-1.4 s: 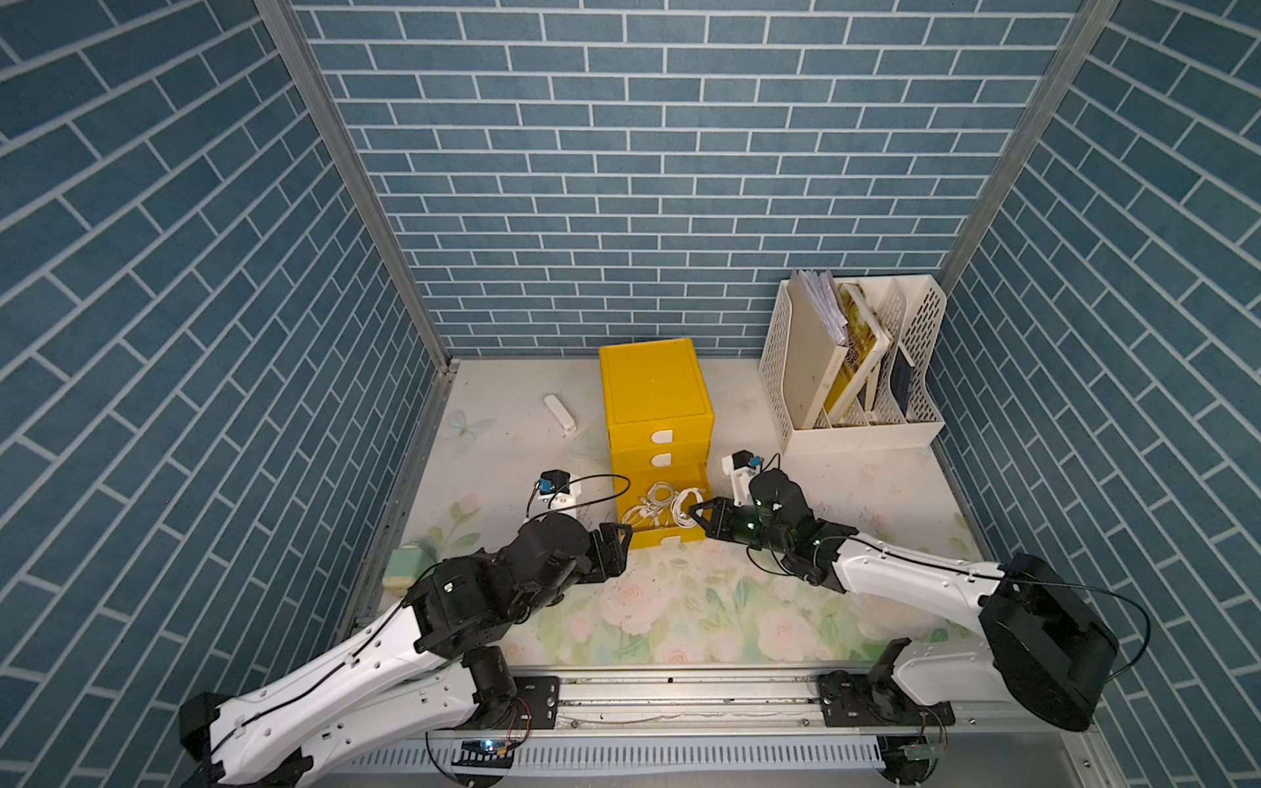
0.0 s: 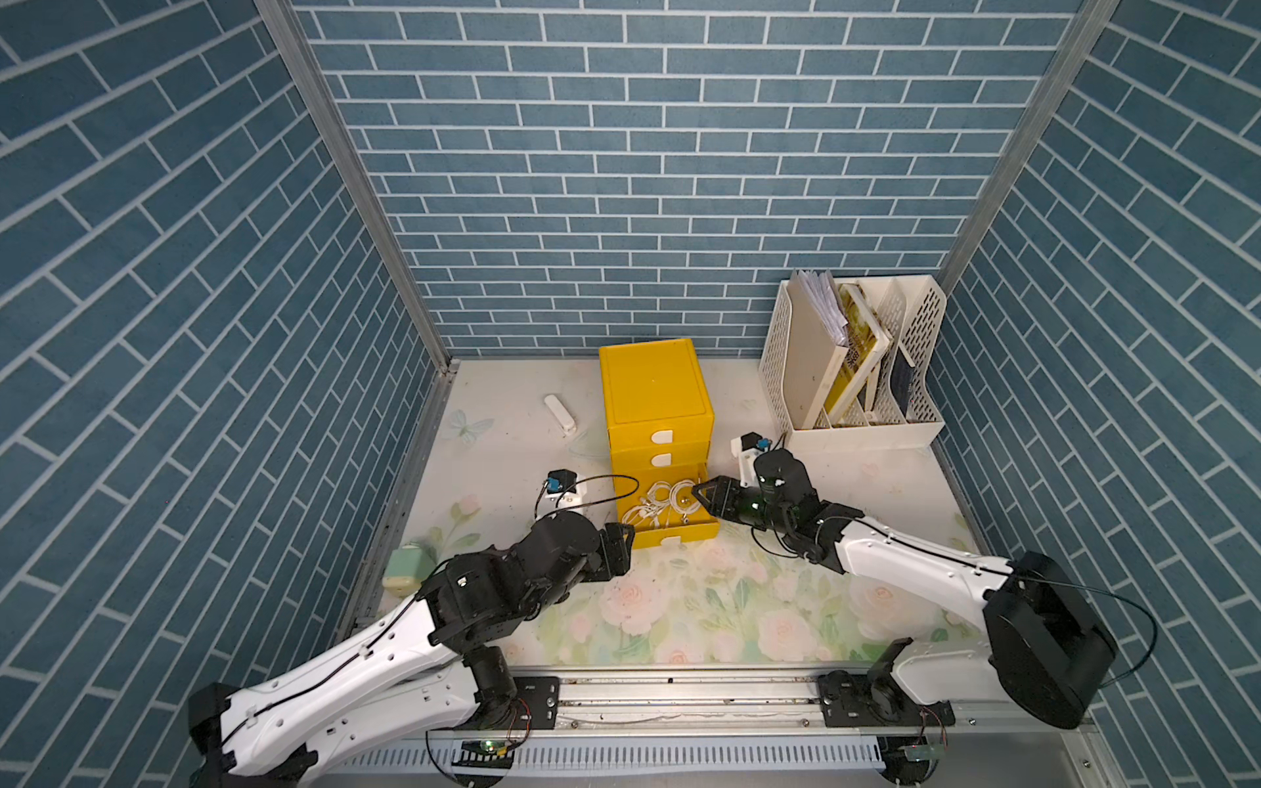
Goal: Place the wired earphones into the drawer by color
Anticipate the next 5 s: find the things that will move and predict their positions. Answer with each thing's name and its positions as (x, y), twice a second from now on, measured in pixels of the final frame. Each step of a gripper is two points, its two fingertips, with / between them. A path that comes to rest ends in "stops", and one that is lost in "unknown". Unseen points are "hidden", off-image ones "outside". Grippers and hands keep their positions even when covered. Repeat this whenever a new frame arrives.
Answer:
yellow drawer with white handle: (666, 516) (666, 516) (666, 516) (666, 513) (663, 493) (660, 480) stops
robot's left gripper: (591, 533)/(634, 530) (602, 398)/(637, 392) (641, 319)/(658, 319) (643, 340)/(659, 342) (647, 341)/(662, 343) (652, 342)/(665, 344) (653, 343)/(666, 345) (649, 344)/(671, 346) (616, 311)/(662, 307) (500, 439)/(554, 426) (476, 500)/(529, 482)
robot's right gripper: (693, 490)/(705, 493) (711, 556)/(711, 556) (687, 561)/(687, 561) (680, 547)/(681, 547) (673, 508)/(673, 508) (661, 480)/(661, 480) (657, 472)/(658, 472) (658, 476)/(658, 476) (684, 477)/(704, 480) (828, 395)/(885, 405) (853, 471)/(906, 485)

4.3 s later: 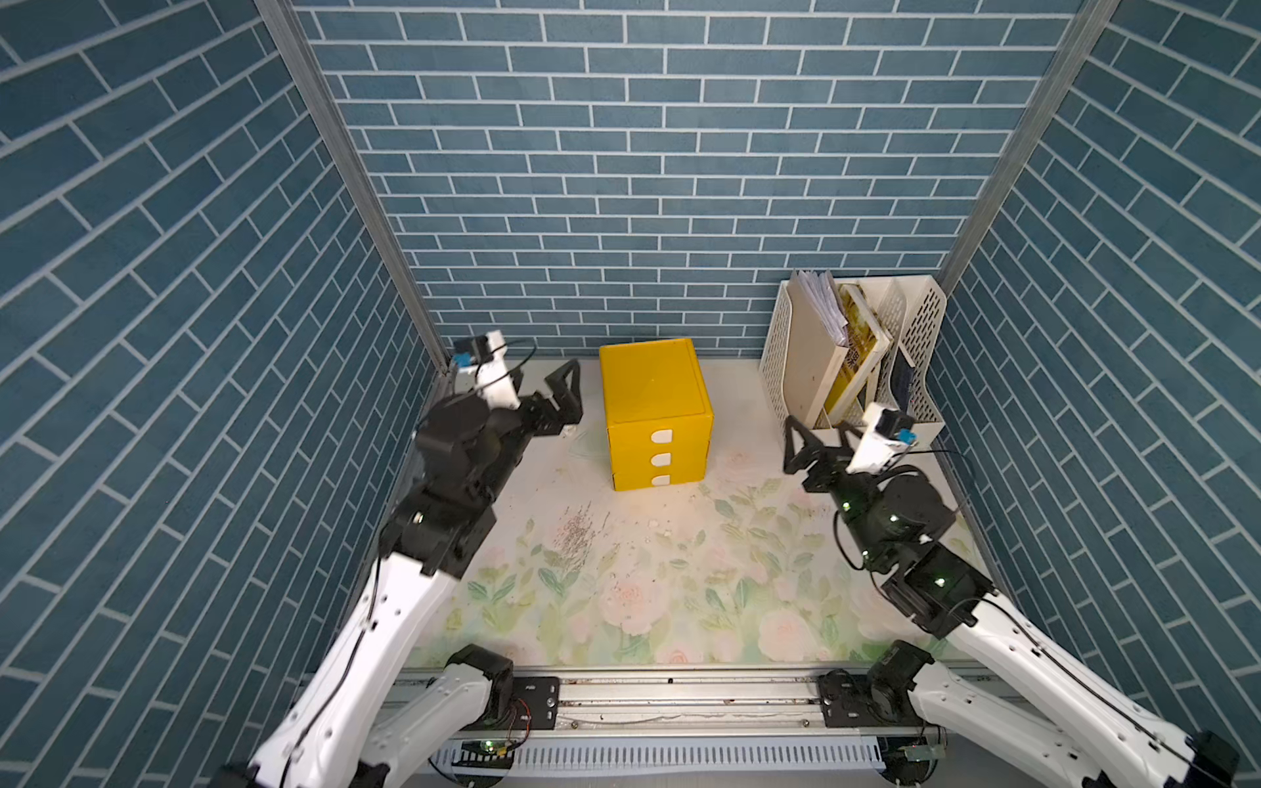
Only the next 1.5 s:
robot's left gripper: (524, 370)/(579, 363) (483, 492)/(536, 475) (470, 485)/(523, 468) (465, 472)/(516, 458)
robot's right gripper: (786, 419)/(835, 423) (847, 442)/(900, 455) (850, 471)/(903, 483) (840, 458)/(893, 465)

